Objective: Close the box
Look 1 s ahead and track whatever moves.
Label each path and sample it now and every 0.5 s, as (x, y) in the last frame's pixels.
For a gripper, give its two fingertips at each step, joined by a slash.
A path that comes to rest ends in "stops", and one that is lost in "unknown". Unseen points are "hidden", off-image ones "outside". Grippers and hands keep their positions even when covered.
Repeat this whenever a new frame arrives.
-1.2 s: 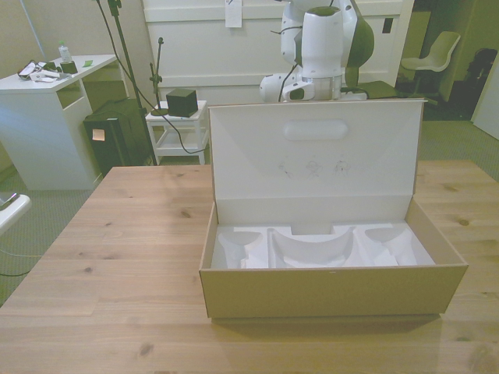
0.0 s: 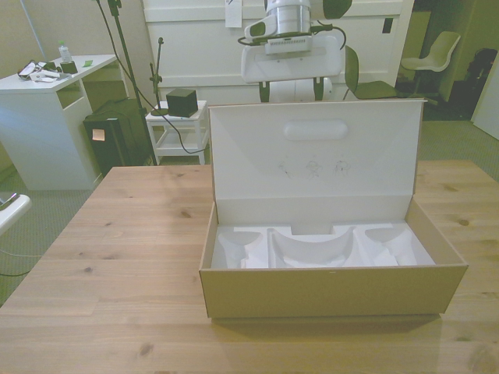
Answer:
brown cardboard box with hinged lid: (324, 215) (328, 243) (328, 256)
gripper: (274, 127)/(311, 125) (256, 139)/(297, 138) (278, 136)/(316, 134)

